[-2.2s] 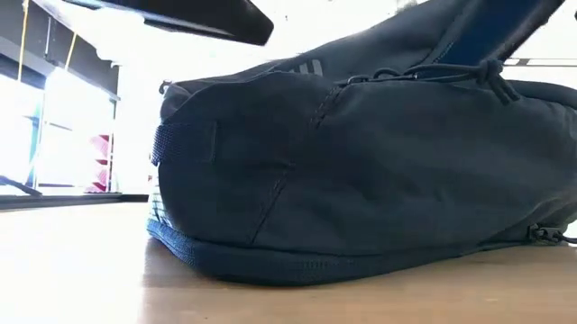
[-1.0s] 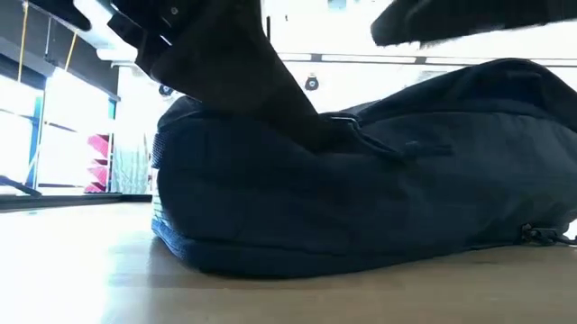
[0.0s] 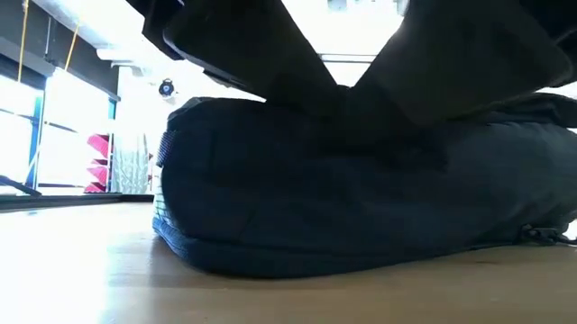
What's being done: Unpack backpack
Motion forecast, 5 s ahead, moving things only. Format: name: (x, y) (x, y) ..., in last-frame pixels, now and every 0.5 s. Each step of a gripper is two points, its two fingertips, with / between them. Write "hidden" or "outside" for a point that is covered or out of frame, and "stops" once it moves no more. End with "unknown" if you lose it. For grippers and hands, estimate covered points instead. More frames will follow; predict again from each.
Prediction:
dark blue zippered bag: (372, 182) (370, 181) (370, 184) (389, 180) (398, 178) (402, 171) (405, 163) (415, 162) (431, 155) (458, 162) (444, 154)
left gripper: (341, 130)/(352, 113) (345, 112)/(355, 94) (302, 144)/(308, 121) (243, 153)/(255, 135) (254, 129)/(267, 115) (303, 127)/(314, 112) (353, 126)/(360, 109) (341, 139)/(350, 119) (302, 122)/(312, 99) (320, 108)/(329, 92) (384, 72)/(393, 54)
right gripper: (344, 142)/(341, 117) (356, 133)/(354, 107) (350, 140)/(350, 117) (368, 131)/(368, 110) (424, 106)/(422, 83) (404, 97)/(402, 75) (384, 88)/(383, 68) (393, 99)/(388, 76) (435, 97)/(427, 72) (532, 90)/(514, 59) (487, 71)/(469, 44)

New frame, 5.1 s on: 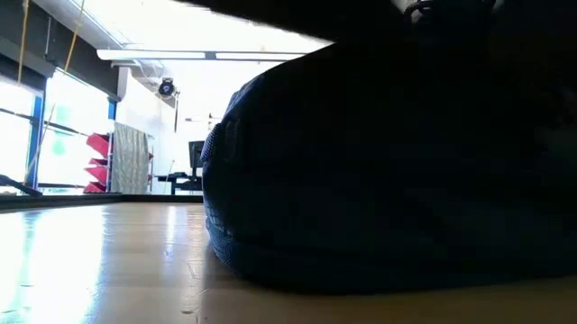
dark blue zippered bag: (442, 153) (437, 146) (442, 128) (443, 136) (445, 144) (452, 146) (463, 144) (463, 144) (420, 153) (348, 166) (317, 167)
left gripper: (397, 65)/(406, 47) (377, 95)/(386, 76) (338, 72)/(349, 52) (323, 79)/(334, 57) (308, 85)/(319, 63) (297, 93)/(307, 70) (288, 100)/(298, 79) (282, 110)/(291, 89) (282, 107)/(292, 87) (298, 100)/(309, 83) (326, 121)/(336, 101)
right gripper: (478, 67)/(460, 40) (464, 56)/(449, 31) (415, 40)/(406, 16) (416, 54)/(409, 29) (418, 68)/(412, 42) (454, 55)/(443, 34) (513, 23)/(494, 13) (523, 32)/(506, 15) (481, 103)/(474, 71) (418, 164)/(417, 130) (371, 135)/(365, 106)

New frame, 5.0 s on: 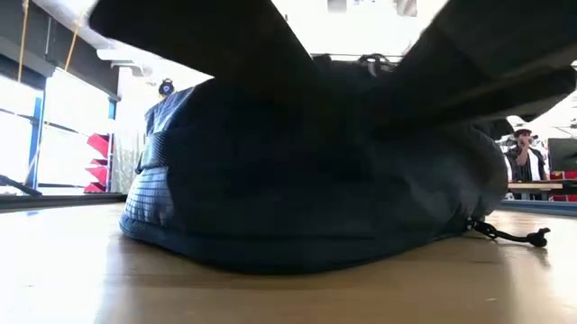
dark blue zippered bag: (317, 167) (320, 163) (320, 147) (318, 157) (319, 165) (329, 156) (347, 163) (353, 154) (348, 157) (342, 160) (332, 162)
left gripper: (326, 121)/(336, 101) (316, 131)/(326, 111) (297, 87)/(305, 67) (265, 105)/(274, 84) (198, 125)/(206, 106) (131, 112)/(142, 94) (95, 86)/(128, 64) (241, 50)/(268, 21) (227, 84)/(249, 52) (214, 117)/(229, 83) (192, 142)/(205, 108)
right gripper: (371, 135)/(365, 106) (339, 121)/(318, 82) (320, 103)/(293, 52) (360, 127)/(343, 96) (427, 140)/(422, 116) (438, 103)/(425, 77) (314, 62)/(303, 42) (311, 20)/(300, 5) (289, 35)/(276, 17) (266, 49)/(252, 28) (243, 57)/(228, 34)

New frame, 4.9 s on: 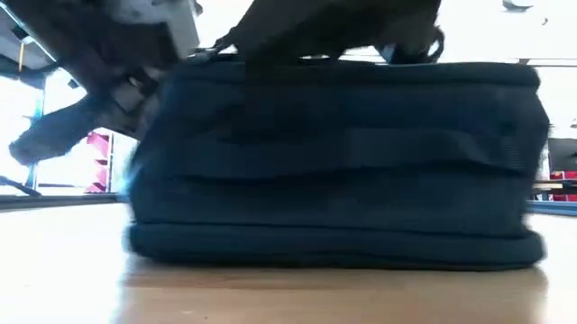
dark blue zippered bag: (338, 163) (309, 159) (281, 156) (275, 157) (276, 163) (239, 178) (280, 172) (276, 165) (274, 161) (271, 161) (262, 167)
left gripper: (203, 144)/(214, 108) (148, 134)/(171, 106) (92, 124)/(128, 105) (148, 122)/(179, 87) (163, 119)/(179, 92) (90, 153)/(103, 120) (126, 173)/(138, 149) (54, 120)/(86, 108) outside outside outside
right gripper: (248, 61)/(233, 38) (224, 38)/(210, 21) (200, 15)/(188, 3) (189, 17)/(177, 3) (245, 74)/(241, 55) (426, 128)/(415, 115) (364, 64)/(355, 43) (226, 78)/(216, 59) (202, 72)/(192, 54) (235, 81)/(224, 63) (309, 129)/(297, 114)

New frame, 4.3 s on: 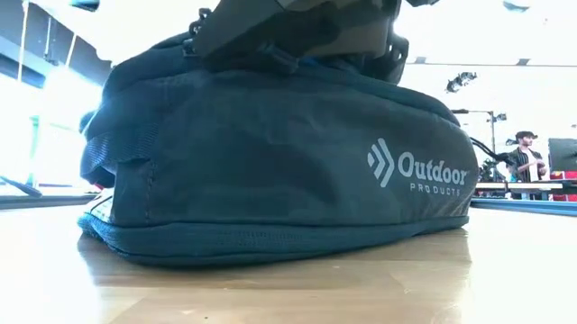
dark blue zippered bag: (275, 158) (266, 165) (257, 171) (213, 171) (202, 172) (206, 173) (243, 174) (327, 170) (428, 160) (513, 153) (543, 160)
left gripper: outside outside (114, 113)/(123, 86) (38, 126)/(47, 102) (15, 133)/(25, 106) (10, 130)/(21, 103) (35, 127)/(45, 100) (86, 132)/(109, 110) (144, 140)/(188, 124) (234, 158)/(282, 146) (392, 178)/(402, 161)
right gripper: (206, 61)/(195, 43) (279, 110)/(268, 94) (353, 158)/(341, 144) (461, 165)/(451, 156) (486, 130)/(475, 121) (450, 88)/(436, 80) (478, 126)/(462, 113) outside outside outside outside

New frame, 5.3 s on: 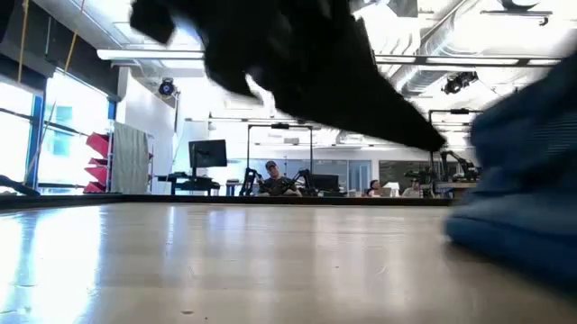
dark blue zippered bag: (572, 171) (573, 169) (569, 168) (564, 166) (559, 165) (564, 165) (568, 163) (564, 157) stops
left gripper: (436, 150)/(444, 140) (326, 89)/(340, 76) (325, 95)/(337, 83) (323, 102)/(334, 89) (321, 108)/(331, 95) (380, 186)/(389, 172) (408, 171)/(418, 157) (391, 67)/(408, 40) (195, 28)/(209, 13) (131, 24)/(138, 16) (124, 59)/(133, 51)
right gripper: outside outside outside outside outside outside outside outside (523, 65)/(517, 54) (454, 64)/(448, 54) (455, 68)/(449, 59)

